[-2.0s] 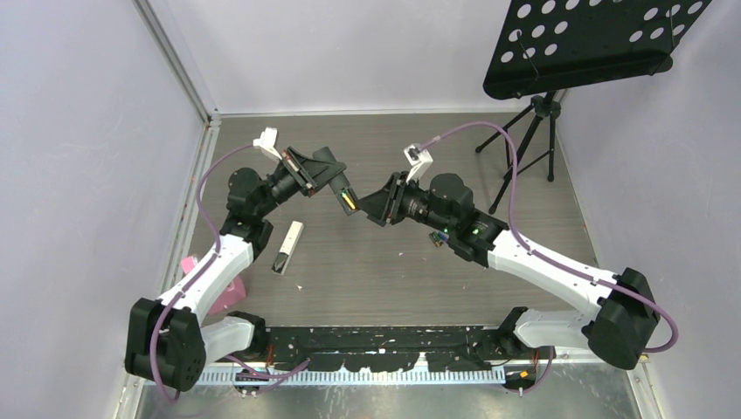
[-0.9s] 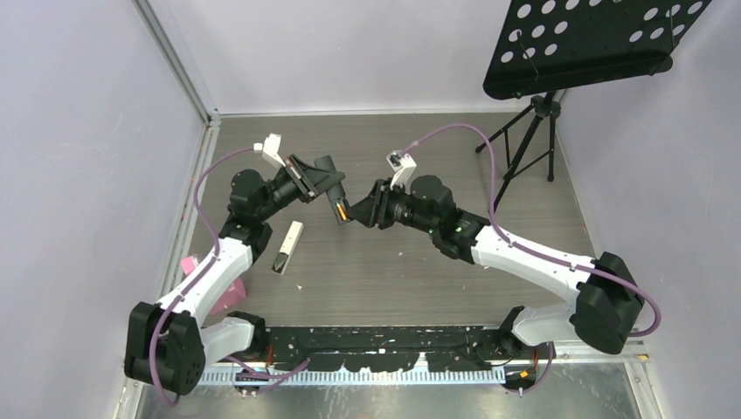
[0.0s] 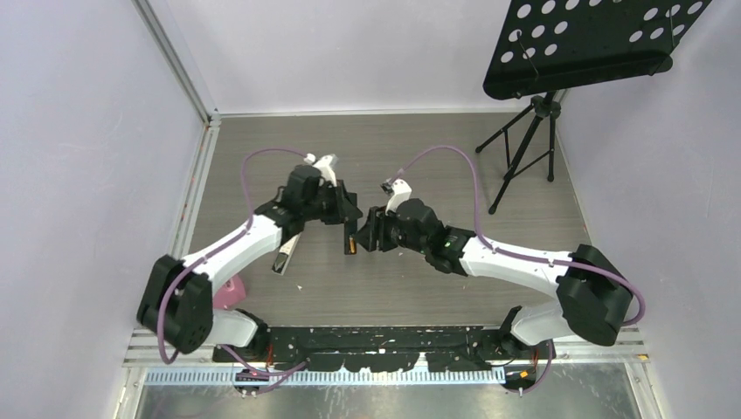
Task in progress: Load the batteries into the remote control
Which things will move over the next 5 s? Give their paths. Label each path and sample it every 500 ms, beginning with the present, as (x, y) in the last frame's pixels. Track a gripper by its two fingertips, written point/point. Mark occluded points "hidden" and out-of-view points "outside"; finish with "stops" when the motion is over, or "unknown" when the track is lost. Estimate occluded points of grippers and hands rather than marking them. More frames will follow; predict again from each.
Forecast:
black remote control: (350, 225) (361, 236) (356, 239) (341, 234) (331, 229) (339, 223) (362, 205) (364, 202) stops
black and copper battery: (352, 243) hidden hidden (393, 274) (397, 277) hidden (375, 223) stops
robot's left gripper: (357, 214)/(361, 213) (362, 227)/(366, 228) (353, 233)/(358, 233) (338, 223)/(342, 223) (320, 218)/(324, 217) (342, 211)/(345, 211) (368, 190)/(371, 189) (370, 186)/(372, 185) stops
robot's right gripper: (356, 235)/(369, 232) (374, 249)/(387, 249) (376, 255)/(393, 255) (384, 263)/(401, 263) (398, 273)/(401, 273) (394, 252)/(396, 252) (374, 214)/(376, 214) stops

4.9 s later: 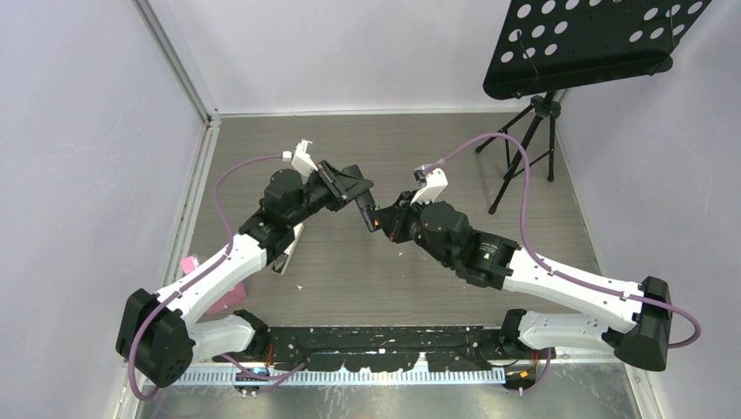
black remote control: (362, 198) (362, 199) (361, 201) (357, 206) (354, 202) (353, 196) (353, 191) (353, 189) (353, 189) (353, 185) (352, 181)
black and copper battery: (374, 219) (374, 220) (369, 222) (363, 228) (361, 224) (361, 218) (362, 212) (363, 209) (364, 208) (364, 204) (365, 199)
robot's left gripper: (368, 184)/(370, 182) (367, 184)/(369, 182) (366, 185)/(368, 183) (363, 190)/(365, 188) (360, 187)/(362, 185) (361, 180)/(362, 178) (361, 177)/(362, 175) (361, 175)/(362, 173) (361, 175)/(361, 173) (360, 172)/(361, 170) (359, 166)/(360, 165)
robot's right gripper: (377, 212)/(378, 212) (375, 213)/(377, 213) (370, 218)/(371, 217) (362, 225)/(364, 224) (359, 222)/(360, 221) (357, 216)/(364, 214) (354, 216)/(368, 211) (355, 211)/(370, 206) (354, 212)/(370, 205) (353, 209)/(371, 201) (356, 207)/(374, 196)

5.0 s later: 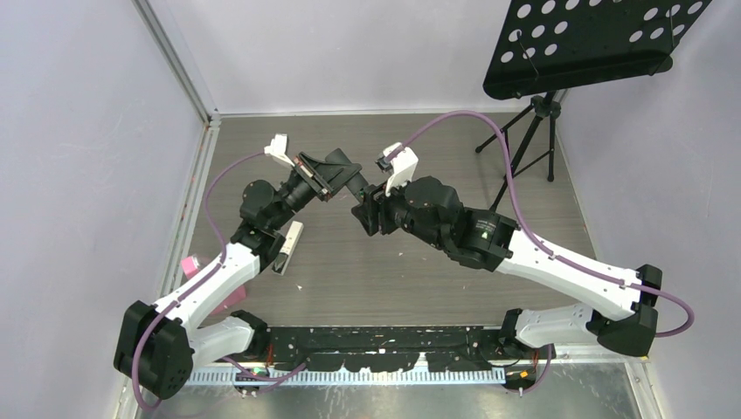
black remote control: (352, 181) (353, 182) (354, 184) (353, 184) (354, 186) (355, 188) (356, 191) (358, 193) (359, 198) (358, 200) (357, 204)
robot's left gripper: (359, 166)/(360, 165) (358, 165)/(358, 164) (358, 166)/(358, 165) (358, 168)/(358, 166) (358, 170)/(359, 169) (358, 171)/(359, 169) (360, 174)/(360, 173) (361, 175)/(362, 174) (362, 181)/(362, 180) (361, 183)/(362, 180) (358, 187)/(358, 184)
robot's right gripper: (355, 207)/(373, 196) (359, 207)/(377, 196) (369, 197)/(383, 188) (364, 196)/(377, 187) (357, 196)/(365, 190) (358, 195)/(361, 193) (361, 202)/(363, 200) (361, 205)/(364, 203) (362, 212)/(365, 209) stops

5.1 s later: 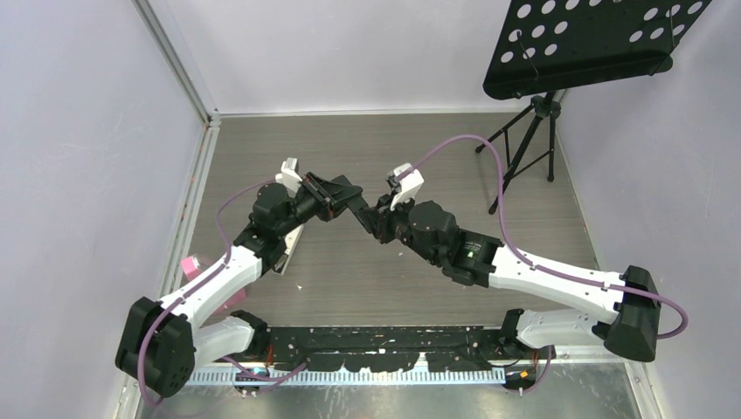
robot's left gripper: (358, 189)/(358, 186) (352, 194)/(352, 190) (357, 190)/(358, 188) (362, 182)/(362, 181) (363, 181)/(363, 180) (362, 182)/(363, 182) (361, 179)/(362, 178) (360, 175)/(360, 174) (360, 185)/(362, 184) (358, 196)/(360, 196) (359, 200)/(360, 200)
robot's right gripper: (362, 214)/(365, 213) (367, 225)/(369, 224) (369, 223)/(371, 222) (383, 220)/(391, 217) (380, 224)/(380, 224) (369, 219)/(371, 219) (367, 217)/(369, 216) (367, 213)/(370, 212) (387, 199)/(403, 195) (442, 222)/(455, 223) (440, 231)/(449, 231)

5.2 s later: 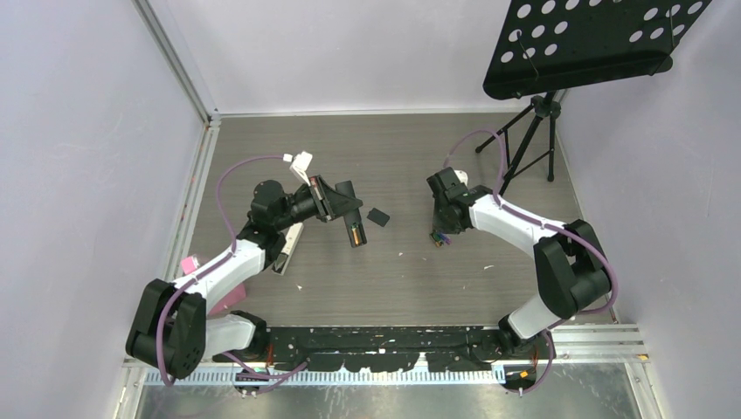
black remote control: (352, 213) (352, 214) (352, 214) (351, 216) (352, 216) (351, 212) (351, 208) (351, 206) (351, 204) (350, 201) (348, 193)
black and copper battery: (355, 235) (355, 236) (355, 236) (355, 238) (355, 238) (356, 233) (357, 228) (357, 226) (358, 225) hidden (358, 208)
black and copper battery: (435, 240) (435, 240) hidden (393, 229) (379, 241) (369, 237) (362, 228) (362, 225) (362, 223) hidden (362, 206)
robot's left gripper: (359, 201)/(360, 201) (359, 201)/(361, 201) (360, 201)/(361, 201) (358, 203)/(360, 203) (358, 203)/(360, 202) (359, 199)/(360, 198) (358, 195)/(359, 193) (358, 192)/(359, 190) (358, 191)/(358, 188) (357, 187)/(357, 185) (353, 179)/(352, 176)
robot's right gripper: (438, 230)/(444, 231) (433, 237)/(436, 237) (431, 238)/(433, 237) (401, 226)/(403, 226) (374, 241)/(376, 240) (366, 235)/(368, 234) (365, 227)/(367, 226) (363, 223)/(367, 221) (358, 218)/(367, 214) (363, 210)/(385, 208) (358, 202)/(374, 205)

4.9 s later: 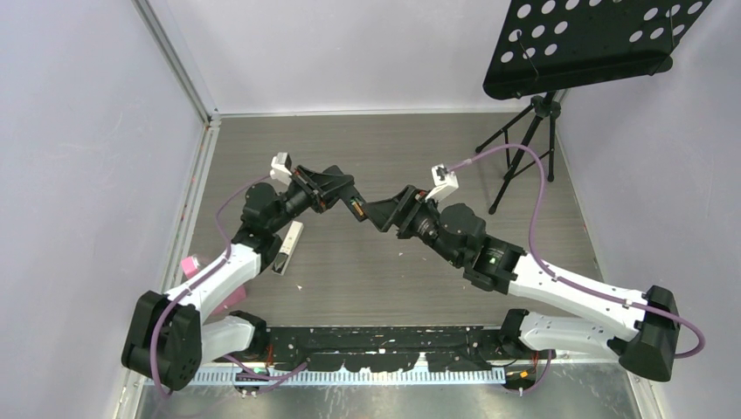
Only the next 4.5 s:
black remote control: (347, 194) (350, 191) (350, 193) (350, 194) (320, 208) (266, 214) (253, 223) (262, 218) (308, 212) (335, 219)
black and copper battery: (358, 209) (359, 205) (359, 207) (360, 209) (330, 222) (277, 226) (262, 233) (271, 231) (314, 229) (338, 238)
black and copper battery: (361, 207) (362, 204) (338, 230) (314, 257) (308, 259) (308, 259) hidden hidden hidden hidden
robot's left gripper: (353, 180)/(352, 177) (354, 176)/(353, 173) (355, 173)/(354, 170) (354, 180)/(354, 177) (316, 197)/(318, 195) (254, 198)/(258, 195) (239, 205)/(243, 202) (252, 202)/(256, 200) (313, 201)/(316, 200) (344, 208)/(347, 207)
robot's right gripper: (363, 205)/(381, 208) (360, 197)/(369, 200) (362, 197)/(366, 199) (360, 200)/(372, 206) (356, 230)/(378, 227) (315, 265)/(333, 250) (308, 261)/(313, 254) (323, 259)/(324, 258) (382, 273)/(384, 272) (400, 276)/(402, 274)

